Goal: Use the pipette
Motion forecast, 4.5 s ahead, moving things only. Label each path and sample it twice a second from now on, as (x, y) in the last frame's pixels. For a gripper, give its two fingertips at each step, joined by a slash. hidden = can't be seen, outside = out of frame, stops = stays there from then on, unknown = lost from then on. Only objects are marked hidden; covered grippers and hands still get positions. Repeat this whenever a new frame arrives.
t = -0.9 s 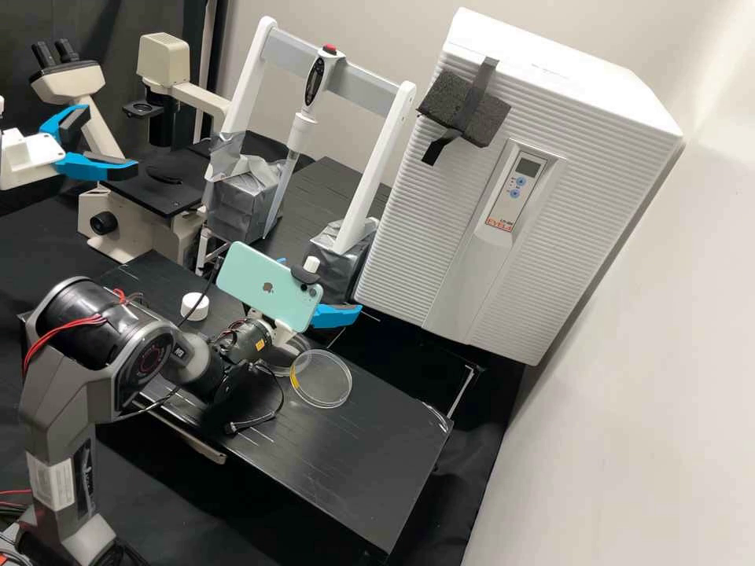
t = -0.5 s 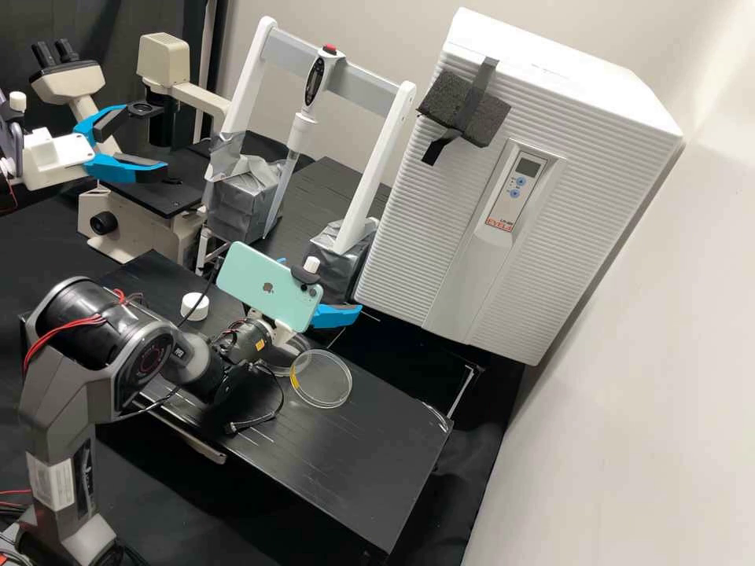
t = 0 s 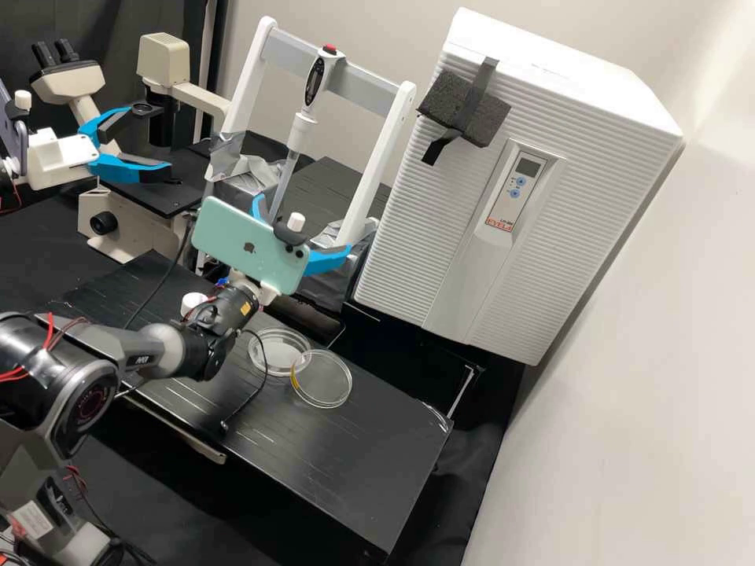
robot's right gripper: (344, 246)/(263, 198) (348, 190)/(268, 146) (353, 141)/(270, 99) (321, 140)/(295, 129) (331, 132)/(305, 119) (331, 132)/(306, 119) (331, 132)/(306, 119) (327, 130)/(302, 117) (324, 129)/(298, 117) (322, 125)/(295, 111)

